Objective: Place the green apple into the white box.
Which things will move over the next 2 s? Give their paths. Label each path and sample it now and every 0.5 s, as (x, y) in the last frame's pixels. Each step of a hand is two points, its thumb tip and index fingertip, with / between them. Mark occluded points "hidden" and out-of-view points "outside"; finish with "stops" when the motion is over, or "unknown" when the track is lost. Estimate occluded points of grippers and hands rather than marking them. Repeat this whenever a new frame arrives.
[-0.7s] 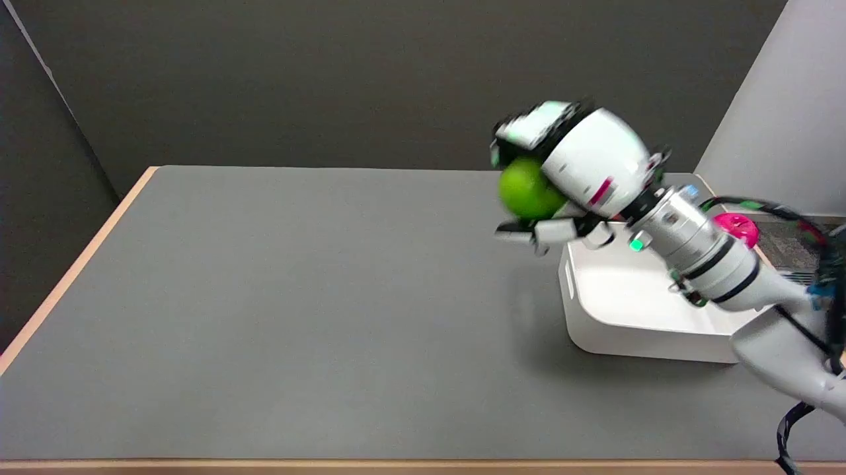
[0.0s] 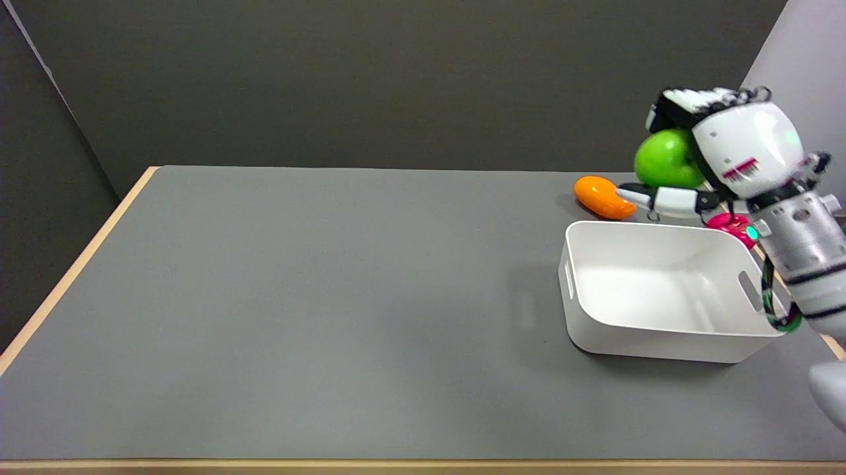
green apple: (671, 162) (686, 223) (673, 244) (675, 244) (641, 278)
robot hand: (617, 191)/(652, 128) (632, 243)/(670, 189) (621, 259)/(657, 212) (636, 243)/(646, 189) (642, 240)/(668, 165)

